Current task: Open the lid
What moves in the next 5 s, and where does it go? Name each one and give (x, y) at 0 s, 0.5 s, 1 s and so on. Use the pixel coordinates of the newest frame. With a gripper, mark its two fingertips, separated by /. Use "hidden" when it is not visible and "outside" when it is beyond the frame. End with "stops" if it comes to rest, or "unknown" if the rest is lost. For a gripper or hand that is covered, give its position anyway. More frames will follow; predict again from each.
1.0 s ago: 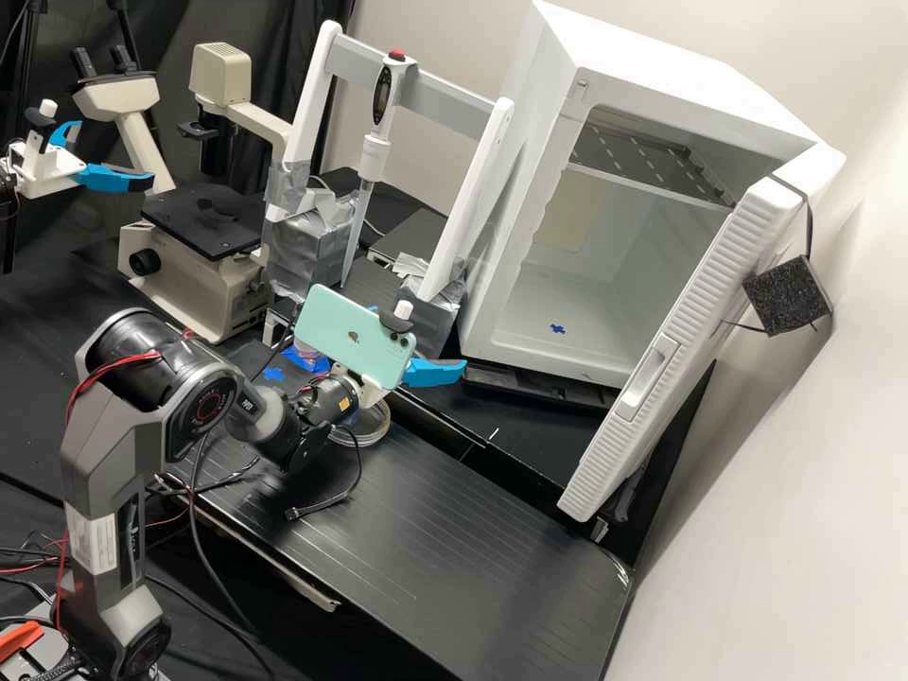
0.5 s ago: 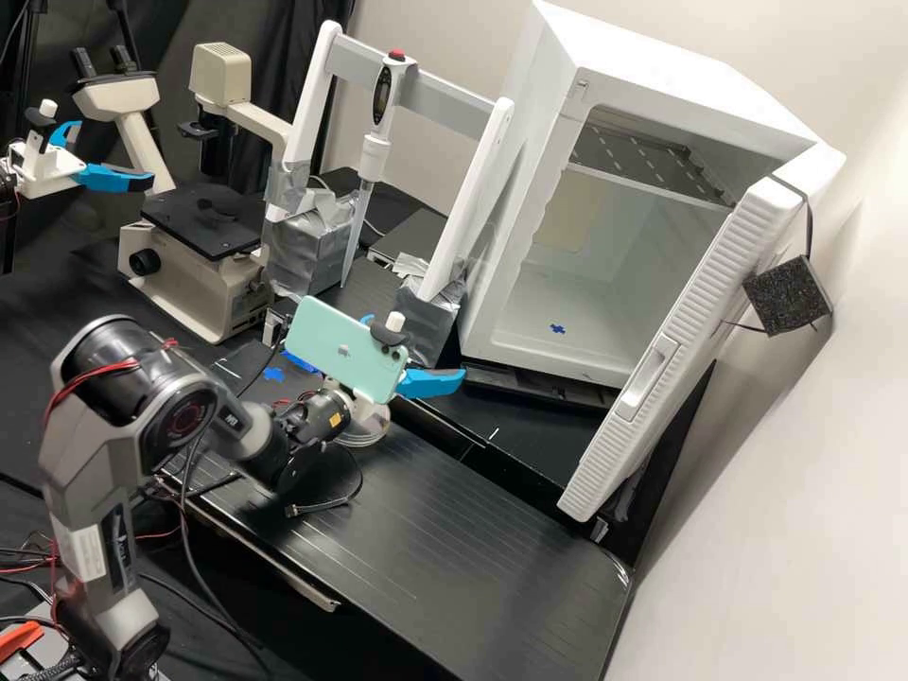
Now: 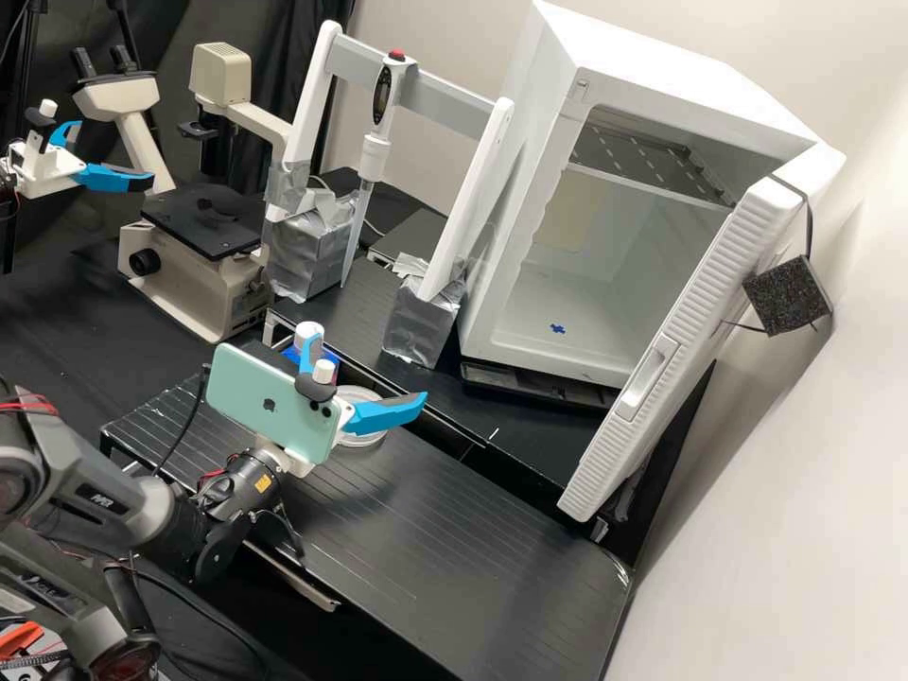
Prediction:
clear petri dish lid with blue tape: (357, 413) (357, 413) (357, 413) (358, 413) (360, 413) (363, 410) (366, 405) (401, 416) (452, 463) (462, 478) (457, 475)
robot's right gripper: (420, 399)/(339, 350) (404, 416)/(322, 375) (412, 433)/(331, 389) (402, 421)/(349, 392) (403, 425)/(351, 395) (405, 421)/(353, 391) (401, 415)/(347, 385) (445, 444)/(397, 399) (494, 495)/(453, 443) (501, 508)/(461, 457) (496, 504)/(455, 454)

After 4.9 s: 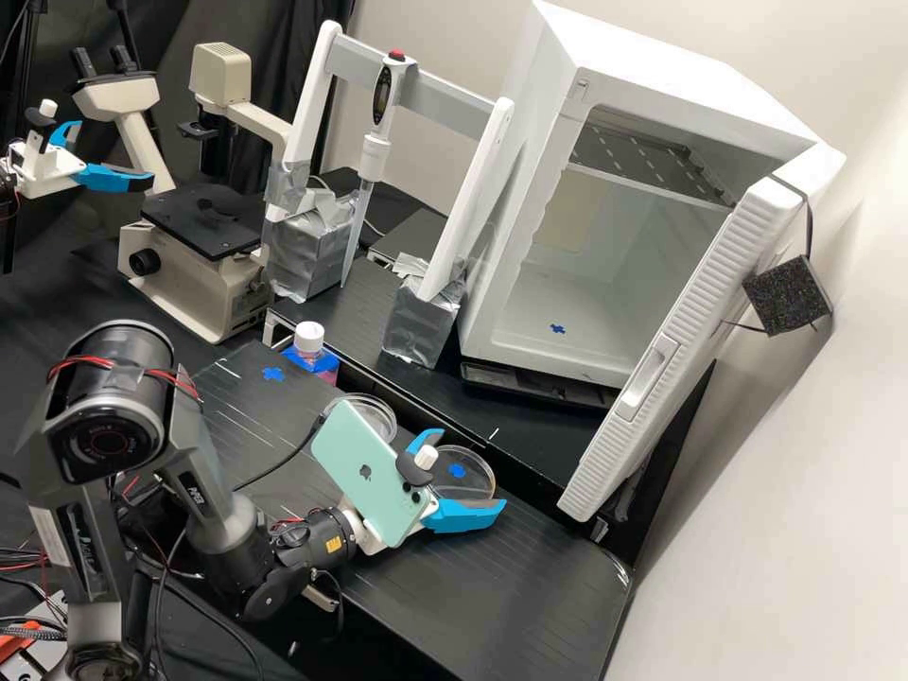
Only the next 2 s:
robot's right gripper: (498, 506)/(457, 456) (491, 499)/(450, 450) (497, 513)/(434, 439) (491, 494)/(427, 415) (428, 378)/(345, 320)

